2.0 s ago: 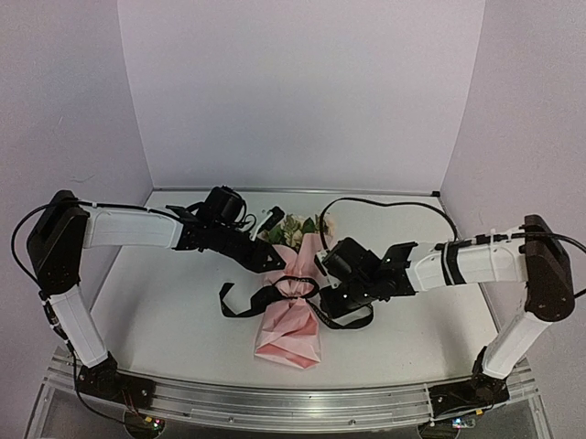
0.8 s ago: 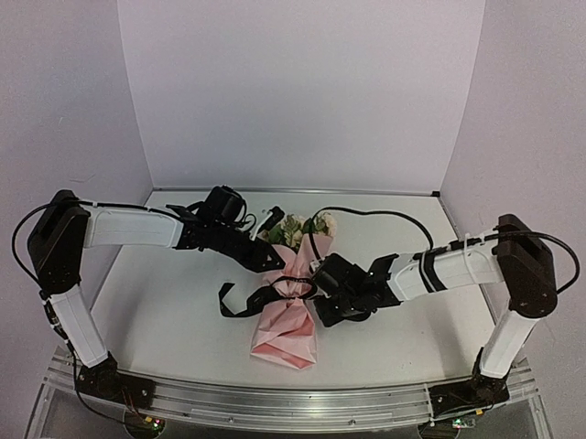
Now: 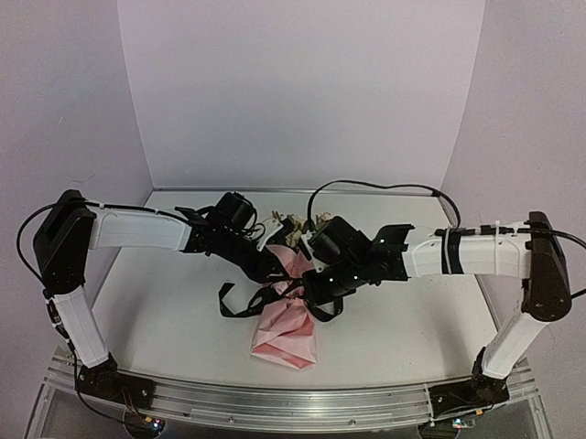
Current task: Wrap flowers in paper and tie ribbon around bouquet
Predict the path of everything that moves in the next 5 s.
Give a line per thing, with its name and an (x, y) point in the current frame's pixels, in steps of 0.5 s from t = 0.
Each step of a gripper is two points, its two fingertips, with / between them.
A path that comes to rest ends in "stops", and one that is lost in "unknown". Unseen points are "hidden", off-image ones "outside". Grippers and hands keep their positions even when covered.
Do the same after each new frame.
black printed ribbon: (281, 298) (282, 299) (283, 296) (281, 295) (277, 295) (275, 295) (274, 294) stops
left gripper: (290, 277)/(287, 280) (289, 279)/(286, 281) (288, 273)/(284, 277) (290, 278)/(286, 282) (290, 279)/(286, 284) (287, 278)/(284, 284) (285, 263)/(282, 268) (284, 261)/(281, 265) (282, 259)/(279, 263) (283, 264)/(279, 268) (284, 265)/(280, 270)
right gripper: (304, 292)/(309, 305) (300, 296)/(304, 308) (297, 289)/(299, 301) (293, 287)/(295, 296) (286, 282)/(289, 289) (284, 275)/(287, 283) (282, 273)/(285, 279) (280, 274)/(283, 281) stops

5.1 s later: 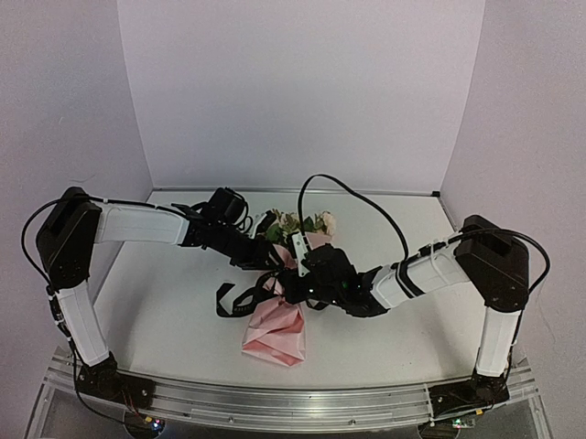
black printed ribbon: (270, 294) (269, 293) (268, 292) (265, 291) (263, 290) (257, 291) (252, 292) (249, 293) (254, 294) (261, 294) (268, 294)
left gripper: (284, 265)/(280, 270) (281, 266)/(278, 270) (278, 266)/(274, 269) (273, 263)/(269, 267) (267, 261)/(264, 264) (263, 265)/(259, 269) (258, 269)/(254, 273) (256, 271)/(252, 275) (255, 274)/(252, 277) (259, 275)/(255, 279) (264, 276)/(260, 280)
right gripper: (276, 275)/(279, 283) (275, 275)/(279, 284) (274, 276)/(279, 286) (276, 281)/(281, 291) (278, 285)/(284, 296) (262, 293)/(270, 305) (246, 300)/(256, 314) (235, 304)/(246, 315) (249, 298)/(259, 311) (261, 291)/(269, 305) (270, 285)/(276, 298)

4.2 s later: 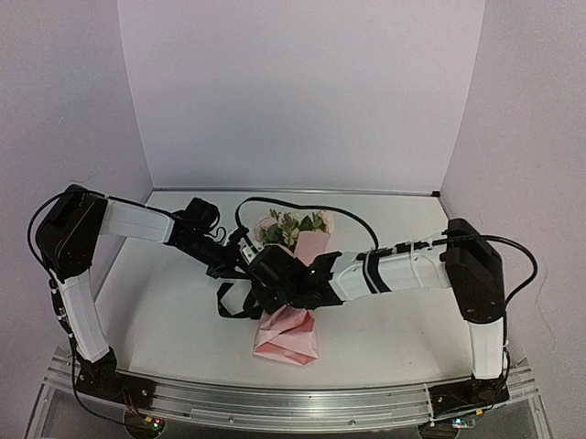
black printed ribbon: (256, 294) (263, 294) (270, 294) (277, 294) (281, 294) (282, 294) (281, 293) (279, 292) (277, 291) (274, 292) (271, 293)
left gripper: (255, 274)/(252, 278) (261, 276)/(257, 279) (266, 277)/(262, 280) (271, 278)/(267, 282) (273, 281)/(270, 285) (274, 282)/(270, 285) (272, 280)/(269, 284) (264, 272)/(261, 275) (255, 268)/(251, 271) (238, 270)/(234, 273) (221, 271)/(218, 276)
right gripper: (255, 295)/(265, 310) (264, 289)/(271, 303) (273, 283)/(278, 295) (282, 278)/(285, 288) (295, 276)/(298, 286) (291, 285)/(295, 296) (288, 294)/(293, 306) (297, 297)/(302, 310) (302, 299)/(309, 313) (303, 301)/(309, 314) (304, 303)/(310, 316)

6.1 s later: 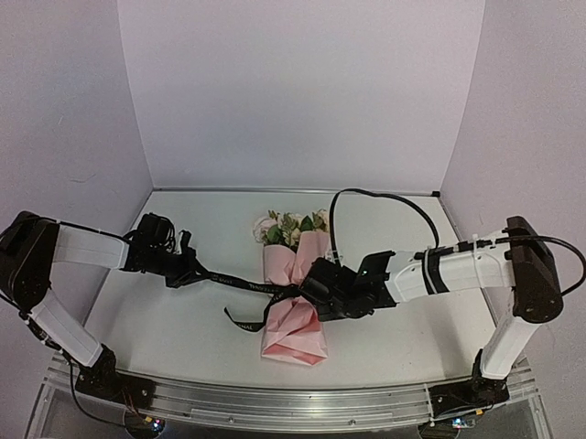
left gripper: (210, 273)/(206, 277) (217, 273)/(213, 277) (220, 273)/(216, 277) (220, 273)/(217, 278) (218, 269)/(215, 273) (216, 265)/(214, 269) (217, 265)/(214, 268) (219, 265)/(216, 269) (225, 267)/(222, 271) (231, 269)/(227, 273) (237, 278)/(233, 283)
right gripper: (315, 310)/(320, 320) (322, 295)/(326, 308) (312, 294)/(317, 309) (294, 303)/(304, 319) (295, 296)/(303, 308) (302, 289)/(306, 296) (307, 290)/(310, 296) (312, 290)/(315, 295) (323, 288)/(324, 295) (334, 287)/(333, 295) (338, 287)/(338, 295)

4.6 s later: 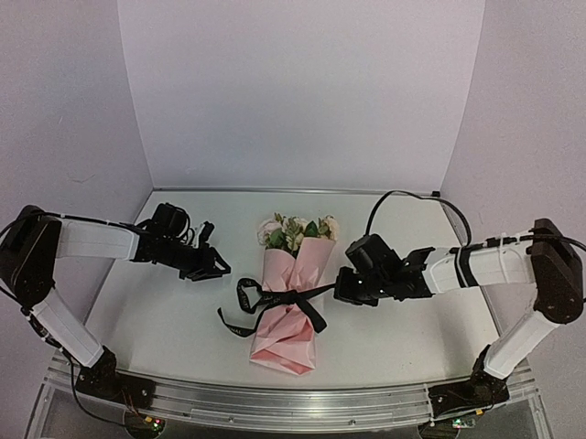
left gripper: (232, 269)/(228, 273) (237, 280)/(233, 284) (243, 290)/(239, 296) (249, 301)/(244, 307) (250, 282)/(246, 288) (251, 268)/(248, 275) (254, 267)/(250, 274) (255, 268)/(251, 274) (255, 268)/(251, 274) (244, 265)/(241, 273) (244, 265)/(240, 273)
right gripper: (335, 286)/(334, 294) (339, 287)/(338, 295) (343, 287)/(343, 295) (347, 287)/(347, 295) (357, 287)/(357, 295) (353, 286)/(358, 296) (326, 288)/(338, 300) (302, 292)/(312, 303) (299, 297)/(308, 305) (311, 290)/(318, 300) (299, 305)/(305, 317)

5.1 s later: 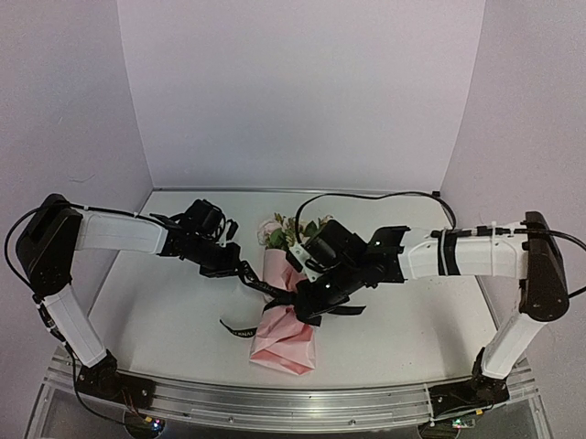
right gripper: (296, 308)/(302, 320) (274, 295)/(281, 305) (327, 300)/(334, 307) (318, 306)/(326, 317) (309, 311)/(318, 326) (308, 303)/(316, 317) (308, 291)/(315, 304) (308, 280)/(315, 290) (318, 304)/(323, 312) (317, 309)/(322, 319) (316, 314)/(321, 325)

